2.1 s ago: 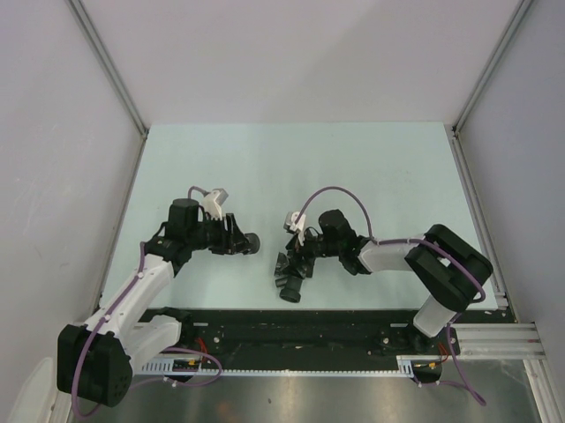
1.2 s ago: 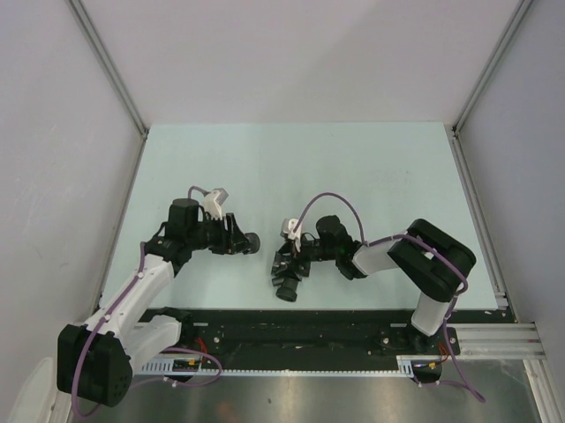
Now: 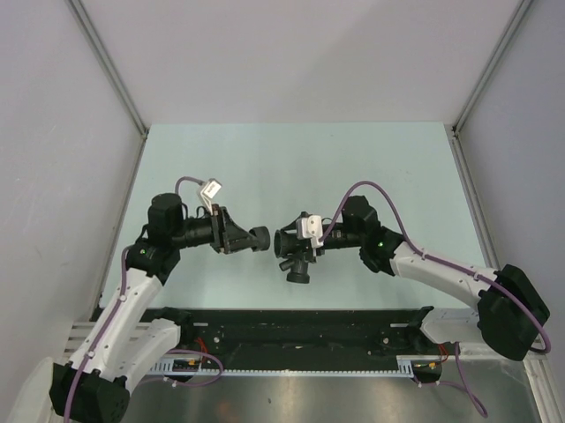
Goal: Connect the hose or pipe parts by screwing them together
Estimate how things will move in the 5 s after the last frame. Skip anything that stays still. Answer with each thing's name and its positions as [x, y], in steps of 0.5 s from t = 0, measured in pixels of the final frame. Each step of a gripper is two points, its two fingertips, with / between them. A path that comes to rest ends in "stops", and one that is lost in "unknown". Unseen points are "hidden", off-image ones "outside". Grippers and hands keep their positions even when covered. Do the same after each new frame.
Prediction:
dark grey screw cap: [260, 239] [267, 248] [270, 249] [271, 250] [273, 246] [273, 244] [272, 242] [274, 243] [276, 246] [279, 251] [281, 255]
dark grey branched pipe fitting: [294, 252] [292, 255] [294, 257] [295, 259] [295, 256] [296, 255] [293, 255] [293, 256] [294, 258] [296, 265] [300, 270]
robot's left gripper: [253, 237]/[259, 240] [261, 245]/[266, 249] [265, 247]/[270, 250] [265, 248]/[271, 251] [266, 244]/[271, 246] [268, 241]/[272, 243] [268, 240]/[273, 242] [268, 241]/[274, 243] [269, 242]/[275, 245] [273, 245]/[278, 252] [277, 247]/[281, 260]
robot's right gripper: [282, 255]/[281, 231] [279, 257]/[277, 233] [282, 259]/[280, 235] [281, 261]/[279, 238] [282, 257]/[281, 233] [282, 255]/[281, 231] [281, 255]/[281, 232] [282, 256]/[282, 233] [282, 257]/[282, 235] [285, 262]/[284, 240] [289, 266]/[286, 246]

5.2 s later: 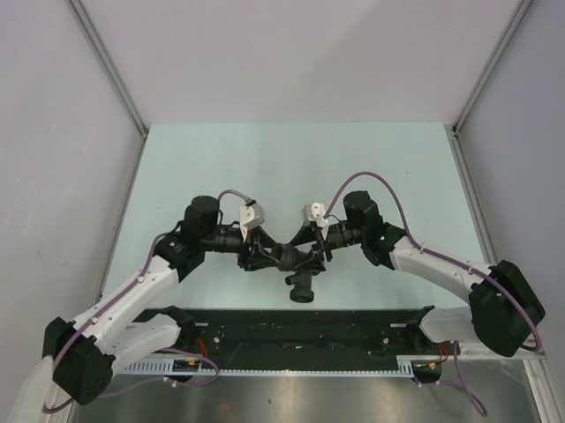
dark grey screw cap: [282, 256] [285, 260] [286, 261] [284, 259] [282, 255] [281, 250] [281, 245] [283, 228] [279, 221] [274, 222] [273, 223]
dark grey branched pipe fitting: [301, 271] [308, 272] [311, 271] [311, 268] [308, 263] [307, 260] [306, 257] [304, 243] [298, 237] [293, 238] [290, 239]
robot's left gripper: [279, 248]/[281, 262] [284, 251]/[283, 269] [285, 253]/[283, 271] [283, 253]/[281, 270] [280, 247]/[277, 264] [278, 233]/[276, 261] [271, 222]/[276, 257] [264, 211]/[283, 238] [257, 205]/[270, 206] [266, 221]/[275, 218] [269, 222]/[272, 221]
robot's right gripper: [290, 267]/[287, 246] [294, 268]/[290, 248] [295, 268]/[290, 250] [292, 266]/[288, 249] [288, 259]/[285, 244] [287, 255]/[284, 240] [288, 252]/[285, 236] [289, 233]/[291, 215] [283, 232]/[288, 211] [277, 235]/[282, 213] [277, 235]/[282, 213]

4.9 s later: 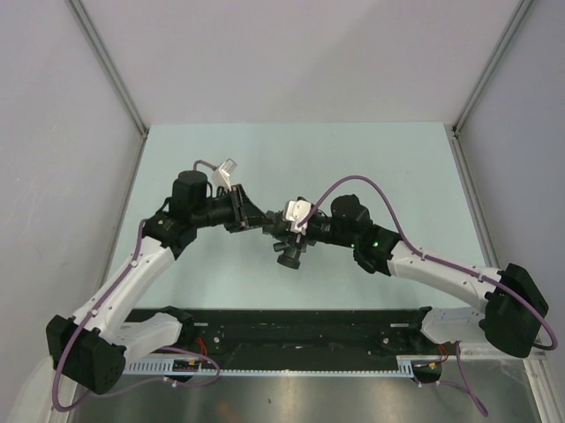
dark grey screw cap: [273, 223] [277, 228] [282, 234] [283, 232] [283, 228] [283, 223] [280, 217] [277, 217] [276, 220] [278, 226] [287, 235]
dark grey branched pipe fitting: [290, 239] [296, 244] [303, 251] [304, 249] [303, 245] [301, 240] [297, 233] [295, 233] [296, 235] [297, 241] [307, 249]
robot's left gripper: [269, 222]/[272, 220] [277, 229]/[277, 229] [284, 241]/[284, 241] [282, 246]/[282, 248] [267, 225]/[270, 260] [243, 198]/[266, 216] [265, 221]/[278, 214] [268, 227]/[278, 216] [269, 224]/[276, 216] [274, 230]/[280, 227] [282, 232]/[287, 241]
robot's right gripper: [277, 235]/[282, 213] [282, 240]/[286, 219] [291, 244]/[291, 223] [293, 247]/[293, 226] [291, 248]/[291, 227] [288, 235]/[293, 213] [282, 228]/[288, 205] [281, 230]/[287, 207] [281, 233]/[286, 210] [283, 240]/[287, 216] [292, 247]/[294, 224]

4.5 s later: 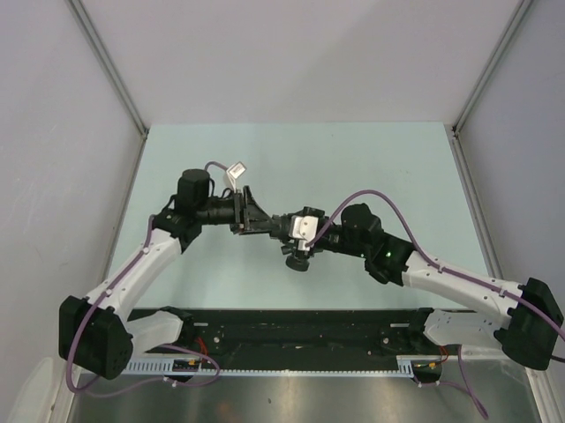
dark grey screw cap: [278, 226] [287, 235] [286, 238] [285, 241] [286, 231] [283, 221] [278, 225] [279, 227] [279, 228] [287, 235] [281, 240]
dark grey branched pipe fitting: [298, 241] [307, 249] [306, 252] [306, 255] [306, 247] [301, 237] [297, 239] [297, 241] [297, 242] [303, 249] [299, 252]
robot's left gripper: [273, 229]/[279, 227] [282, 232]/[287, 241] [283, 231]/[283, 250] [279, 215]/[279, 250] [254, 204]/[271, 238] [256, 202]/[272, 202] [266, 227]/[277, 215] [270, 228]/[278, 215] [276, 227]/[282, 222] [281, 228]/[285, 237] [283, 229]/[285, 248]
robot's right gripper: [283, 240]/[287, 216] [292, 247]/[294, 224] [292, 252]/[292, 230] [291, 252]/[290, 231] [293, 242]/[295, 221] [289, 232]/[294, 209] [284, 237]/[289, 213] [283, 237]/[287, 214] [284, 241]/[288, 217] [289, 248]/[290, 225] [288, 252]/[288, 229]

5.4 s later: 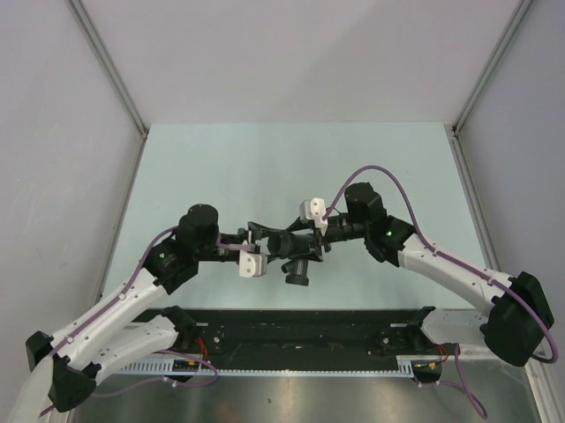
dark grey screw cap: [279, 244] [279, 250] [280, 247] [280, 226] [277, 215] [271, 219] [270, 222] [272, 225] [276, 242] [277, 246] [277, 241]
dark grey branched pipe fitting: [298, 256] [297, 263] [296, 262] [293, 242] [289, 230] [285, 234] [284, 237] [285, 240] [292, 254] [296, 260] [289, 257]
robot's left gripper: [282, 234]/[281, 253] [281, 233]/[279, 258] [269, 217]/[272, 255] [249, 196]/[272, 216] [252, 217]/[262, 200] [262, 227]/[270, 205] [267, 226]/[272, 214] [267, 225]/[276, 223] [272, 233]/[277, 248] [274, 235]/[275, 254] [257, 211]/[265, 246]
robot's right gripper: [288, 255]/[285, 233] [288, 259]/[286, 237] [289, 259]/[288, 237] [286, 240]/[291, 218] [284, 228]/[291, 206] [277, 233]/[283, 210] [276, 234]/[282, 212] [278, 239]/[283, 216] [284, 254]/[283, 230] stops

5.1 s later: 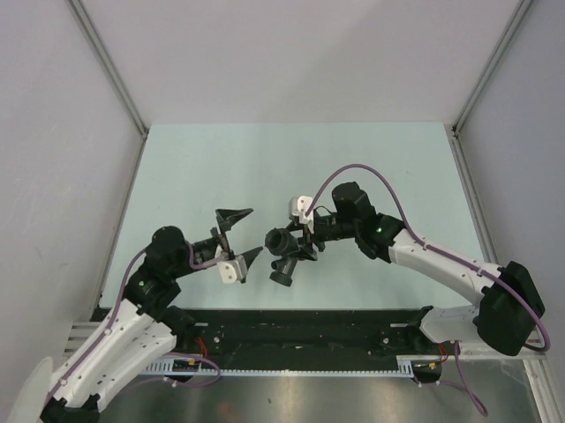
dark grey screw cap: [277, 241] [275, 227] [270, 219] [266, 221] [267, 226] [271, 237] [277, 245] [271, 224] stops
dark grey branched pipe fitting: [289, 256] [285, 242] [282, 232] [280, 235] [281, 239] [284, 251] [290, 259] [289, 236] stops
robot's left gripper: [253, 211]/[263, 246] [228, 193]/[256, 212] [251, 218]/[265, 205] [259, 232]/[270, 214] [261, 230]/[269, 223] [266, 234]/[274, 241] [276, 239]/[281, 254] [267, 217]/[274, 228] [266, 220]/[271, 225] stops
robot's right gripper: [285, 253]/[285, 231] [281, 239]/[286, 218] [277, 230]/[283, 208] [273, 234]/[278, 213] [273, 240]/[276, 219] [278, 250]/[278, 227] [287, 256]/[285, 236] [291, 240]/[296, 212] [289, 236]/[296, 203] [277, 246]/[281, 212] [273, 243]/[277, 214]

